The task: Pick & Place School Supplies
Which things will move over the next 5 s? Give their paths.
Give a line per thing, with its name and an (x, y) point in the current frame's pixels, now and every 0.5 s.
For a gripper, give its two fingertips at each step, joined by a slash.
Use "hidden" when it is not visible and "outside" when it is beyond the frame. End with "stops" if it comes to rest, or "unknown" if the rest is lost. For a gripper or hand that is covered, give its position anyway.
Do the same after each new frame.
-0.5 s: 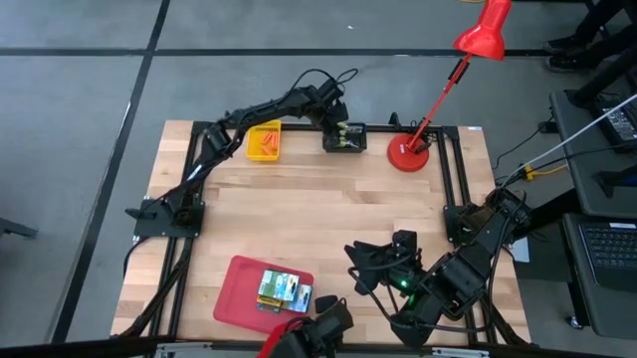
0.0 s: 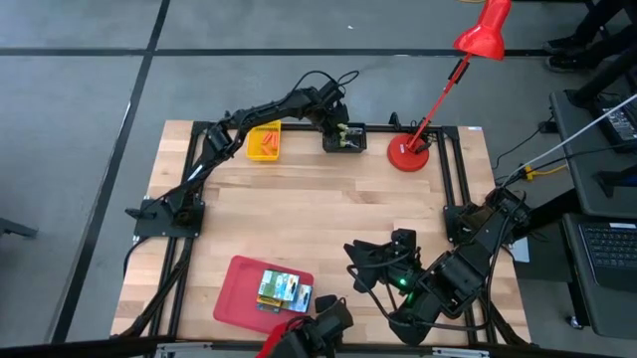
robot's left gripper: (341, 135)/(342, 137) (343, 130)/(345, 137) (347, 131)/(348, 137) (316, 113)/(315, 118) (274, 148)/(275, 153) (259, 165)/(261, 170) (250, 180)/(251, 185) (253, 192)/(254, 196) (254, 199)/(254, 204) stops
robot's right gripper: (345, 244)/(354, 241) (345, 244)/(354, 240) (346, 243)/(355, 239) (350, 240)/(359, 234) (370, 226)/(378, 218) (371, 224)/(380, 214) (384, 229)/(393, 217) (378, 229)/(387, 216) (336, 232)/(340, 215) (337, 226)/(327, 207) (399, 200)/(393, 184)

